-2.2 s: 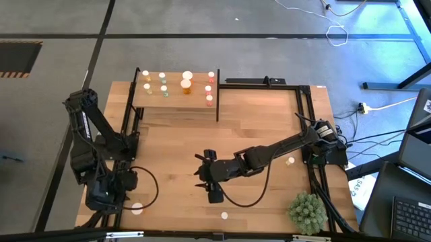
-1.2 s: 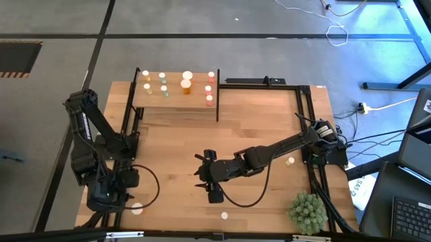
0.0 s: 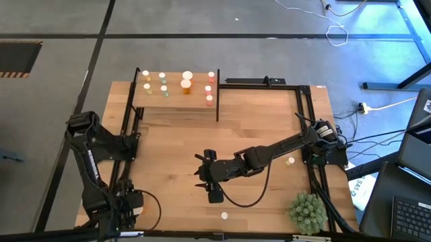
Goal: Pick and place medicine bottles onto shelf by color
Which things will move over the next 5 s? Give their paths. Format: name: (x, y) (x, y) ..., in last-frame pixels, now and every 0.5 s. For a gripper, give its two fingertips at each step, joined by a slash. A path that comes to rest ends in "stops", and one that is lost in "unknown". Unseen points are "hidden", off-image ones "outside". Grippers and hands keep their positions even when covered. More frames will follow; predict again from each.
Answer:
large amber bottle with white cap: (139, 209) (139, 209) (139, 209) (139, 209) (139, 209) (139, 209) (144, 204) (158, 192) (169, 180) (177, 181) (183, 179)
robot's left gripper: (137, 196)/(138, 215) (138, 197)/(140, 215) (138, 197)/(140, 215) (138, 198)/(141, 216) (139, 201)/(141, 214) (138, 204)/(141, 213) (142, 202)/(145, 211) (157, 188)/(160, 196) (170, 177)/(172, 186) (177, 178)/(178, 188) (184, 175)/(184, 185)

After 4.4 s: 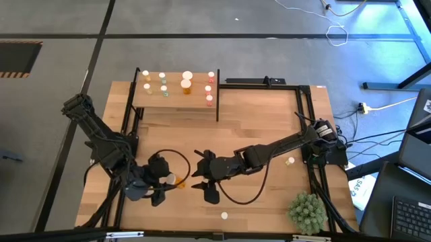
large amber bottle with white cap: (176, 182) (182, 179) (186, 177) (186, 176) (186, 176) stops
robot's left gripper: (175, 178)/(177, 187) (183, 176)/(183, 186) (188, 173)/(188, 183) stops

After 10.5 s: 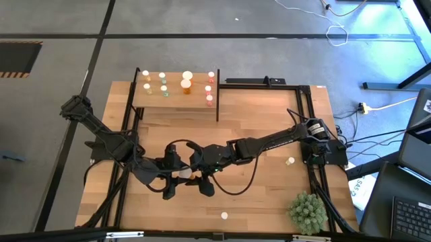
large amber bottle with white cap: (188, 174) (189, 174) (188, 173) (188, 173) (188, 171) (187, 162) (189, 150) (189, 132) (187, 118) (187, 109) (189, 101)
robot's left gripper: (193, 170)/(192, 180) (193, 170)/(192, 182) (192, 167)/(191, 180) (190, 166)/(189, 178) (188, 156)/(186, 168) (183, 152)/(181, 165) (183, 152)/(181, 165) (180, 150)/(178, 163) (167, 140)/(164, 152) (165, 139)/(162, 151) (166, 129)/(166, 141)
robot's right gripper: (185, 183)/(184, 173) (185, 184)/(185, 174) (185, 183)/(185, 173) (185, 183)/(184, 173) (185, 183)/(185, 173) (183, 171)/(184, 161) (182, 158)/(185, 148) (184, 136)/(190, 128) (179, 117)/(187, 111) (179, 114)/(186, 109) (183, 102)/(190, 98)

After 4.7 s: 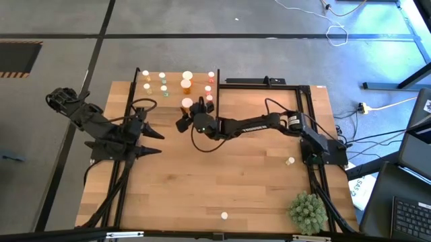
large amber bottle with white cap: (188, 106) (189, 99) (189, 100) (188, 100) (188, 101) (190, 98) (189, 99) (190, 97) (190, 97) hidden hidden
robot's left gripper: (165, 139)/(162, 151) (167, 126)/(167, 138) (168, 122)/(168, 133) (168, 122)/(168, 133) (168, 122)/(168, 133) (168, 122)/(168, 133) (168, 122)/(168, 134) (168, 122)/(168, 134) (168, 122)/(168, 134) (167, 122)/(168, 134) (162, 119)/(163, 131)
robot's right gripper: (181, 108)/(189, 104) (183, 100)/(190, 95) (182, 102)/(189, 97) (182, 102)/(189, 97) (181, 101)/(189, 96) (183, 96)/(192, 92) (180, 96)/(188, 91) (181, 91)/(189, 85) (173, 90)/(181, 83) (163, 94)/(169, 83) (187, 94)/(193, 84)

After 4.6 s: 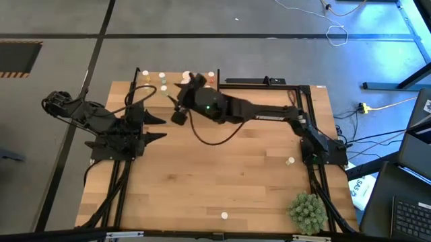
robot's left gripper: (167, 122)/(167, 133) (161, 119)/(162, 131) (158, 118)/(159, 129) stops
robot's right gripper: (167, 94)/(174, 83) (193, 96)/(198, 87) (207, 104)/(209, 95) (207, 106)/(207, 97) (207, 100)/(208, 91) (207, 101)/(208, 92) (206, 105)/(207, 96) (207, 102)/(208, 93) (209, 104)/(211, 95) (208, 104)/(210, 95) (206, 105)/(207, 95)

